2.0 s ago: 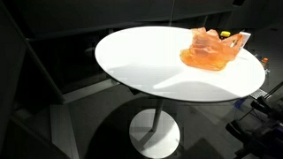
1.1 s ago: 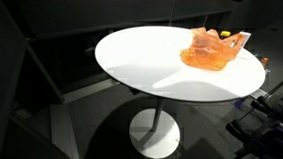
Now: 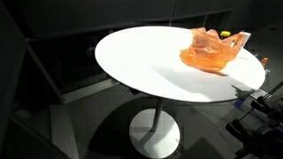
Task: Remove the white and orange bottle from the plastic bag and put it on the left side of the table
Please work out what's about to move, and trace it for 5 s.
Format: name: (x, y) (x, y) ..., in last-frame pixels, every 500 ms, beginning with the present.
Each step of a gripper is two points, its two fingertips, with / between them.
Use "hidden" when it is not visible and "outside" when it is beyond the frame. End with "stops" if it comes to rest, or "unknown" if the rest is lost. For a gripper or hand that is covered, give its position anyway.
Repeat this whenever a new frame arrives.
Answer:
white and orange bottle: hidden hidden hidden hidden hidden hidden hidden (213, 50) (213, 50) (214, 42) (217, 29)
gripper: outside outside outside (252, 5)/(238, 8) (234, 26)/(223, 31) (224, 34)/(215, 39) (222, 37)/(215, 42) (221, 37)/(214, 42) (217, 41)/(212, 45) (217, 36)/(213, 38) (225, 18)/(221, 20)

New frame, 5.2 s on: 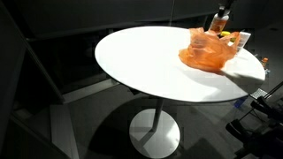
white and orange bottle: (219, 23) (217, 16) (210, 20) (204, 35) (202, 38) (194, 43) (184, 48) (175, 53) (174, 58) stops
gripper: (225, 13)/(221, 15) (223, 5)/(220, 8) (216, 8)/(213, 10) (207, 25)/(205, 28) (206, 28)/(203, 32) (203, 29)/(200, 32) (187, 33)/(185, 37) (178, 43)/(176, 47) (177, 47)/(175, 51) (189, 33)/(182, 40) (217, 16)/(207, 22)

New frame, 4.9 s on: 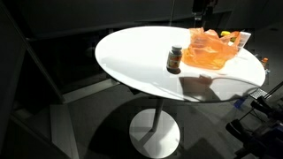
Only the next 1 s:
gripper: (209, 21)/(200, 27) (238, 6)/(225, 8) outside

